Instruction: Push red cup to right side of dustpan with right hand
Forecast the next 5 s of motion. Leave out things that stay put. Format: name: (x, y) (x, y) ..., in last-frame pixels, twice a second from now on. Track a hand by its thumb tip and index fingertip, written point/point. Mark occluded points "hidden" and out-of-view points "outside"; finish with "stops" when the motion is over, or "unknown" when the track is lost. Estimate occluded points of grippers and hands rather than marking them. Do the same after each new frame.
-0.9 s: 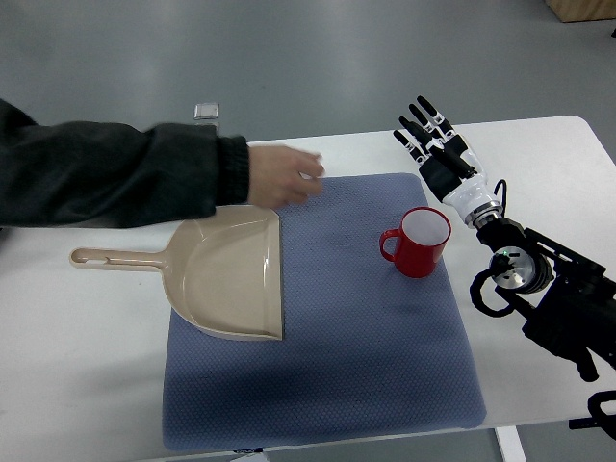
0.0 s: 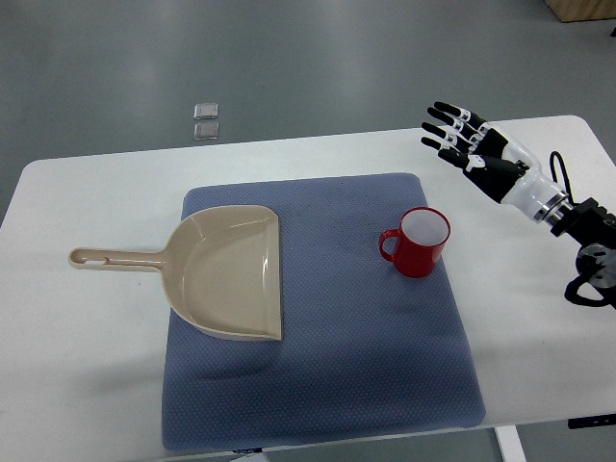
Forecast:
red cup: (418, 243) (418, 243) (418, 243) (414, 247) (406, 253) (399, 259) (394, 262) (390, 264) (373, 264) (351, 269) (328, 276)
right robot hand: (440, 153)/(436, 105) (467, 223)/(451, 169) (444, 248)/(427, 196) (430, 261)/(412, 209) (412, 264)/(394, 212) (395, 267)/(378, 216) (389, 272)/(372, 221) (383, 278)/(367, 227) (364, 277)/(351, 225) (340, 285)/(328, 232) (317, 291)/(304, 235)

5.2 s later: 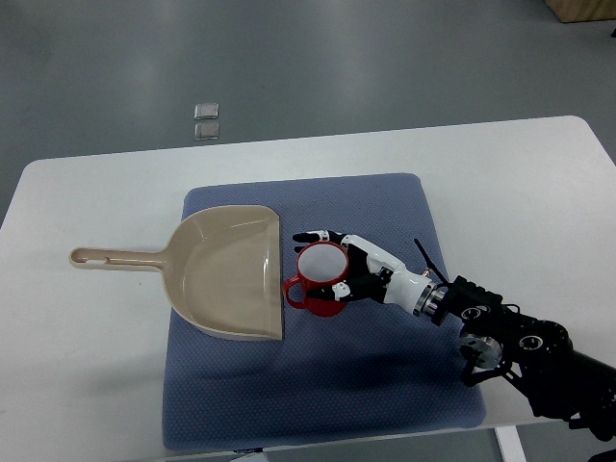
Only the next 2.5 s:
red cup: (320, 279) (308, 283) (319, 270) (320, 296) (312, 291) (312, 288)
right robot hand: (308, 294)/(295, 237) (296, 297)/(283, 241) (319, 259)/(308, 206) (352, 217)/(343, 167) (365, 199)/(356, 150) (420, 168)/(410, 116)

